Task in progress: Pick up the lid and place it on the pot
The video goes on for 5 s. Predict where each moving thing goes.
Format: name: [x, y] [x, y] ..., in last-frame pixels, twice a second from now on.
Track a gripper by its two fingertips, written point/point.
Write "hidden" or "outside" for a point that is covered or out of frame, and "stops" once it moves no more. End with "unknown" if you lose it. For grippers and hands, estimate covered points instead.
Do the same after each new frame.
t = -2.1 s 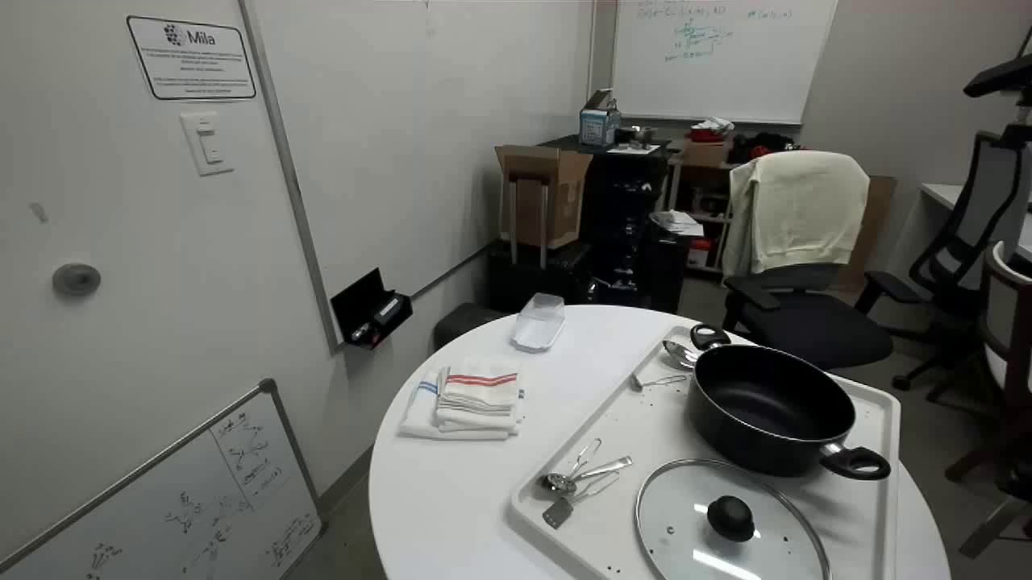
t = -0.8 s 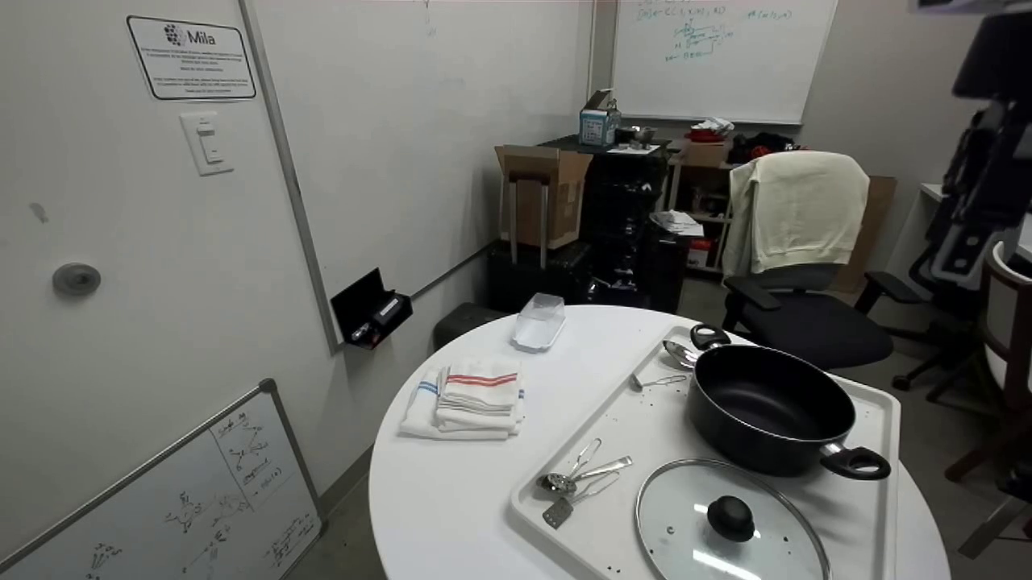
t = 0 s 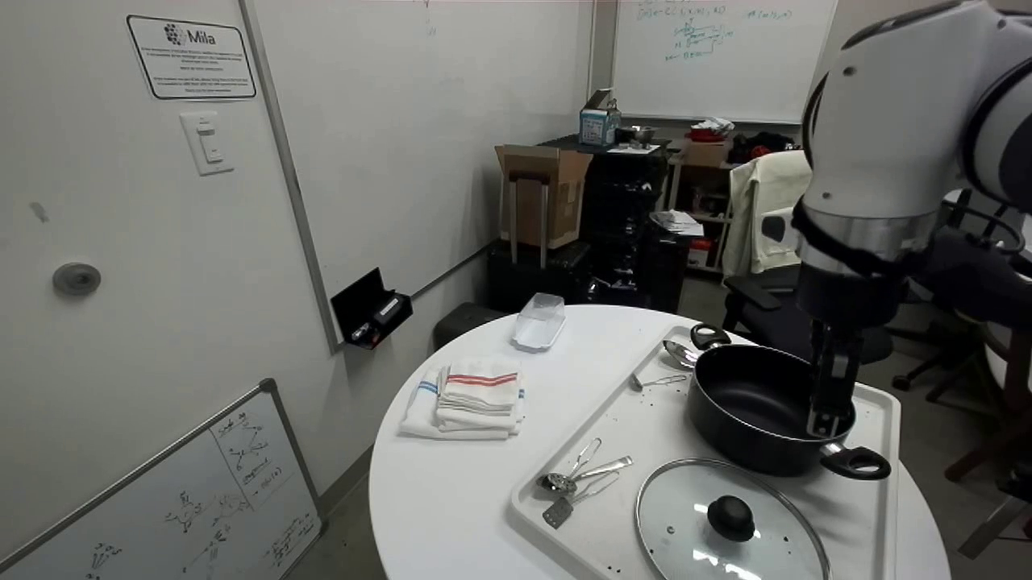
glass lid with black knob: [730, 533] [730, 533] [730, 533] [730, 533] [730, 533] [729, 534] [729, 534] [738, 525] [746, 515] [758, 496] [778, 455]
gripper: [816, 378]/[815, 429] [784, 425]/[778, 475] [765, 460]/[757, 512] [750, 482]/[741, 536] [732, 487]/[722, 540] [724, 500]/[717, 533] [720, 501]/[714, 529] [717, 493]/[711, 520] [723, 475]/[718, 503] [746, 449]/[742, 478] [764, 404]/[757, 426]

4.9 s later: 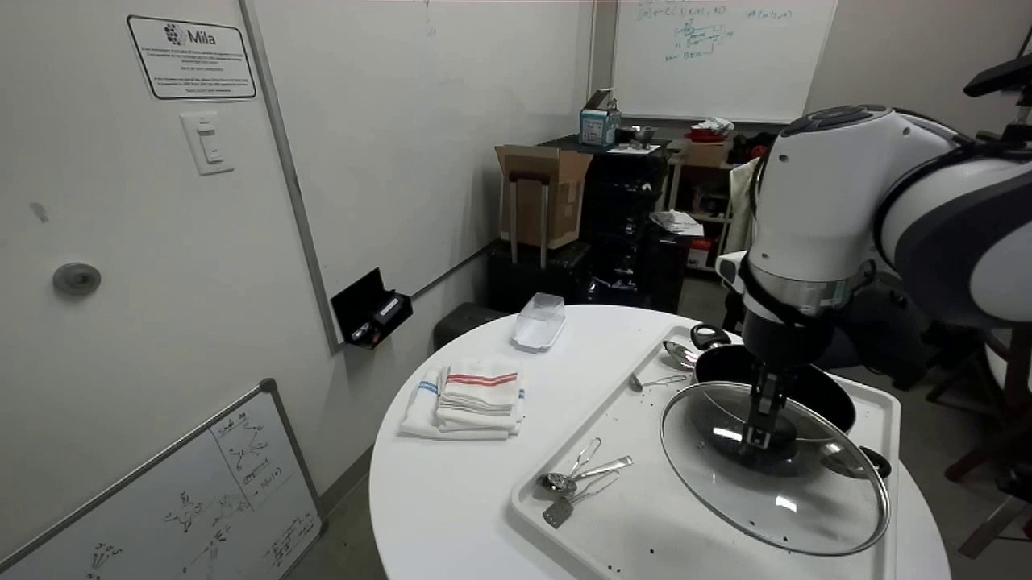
glass lid with black knob: [774, 467] [788, 420] [799, 398] [802, 385] [791, 385] [779, 385] stops
gripper: [760, 416]/[754, 441] [779, 381]/[767, 399] [799, 358]/[783, 371] [808, 351]/[787, 360] [791, 349]/[770, 357] [780, 353]/[758, 360] [777, 358]/[755, 364] [779, 360]/[757, 366] stops

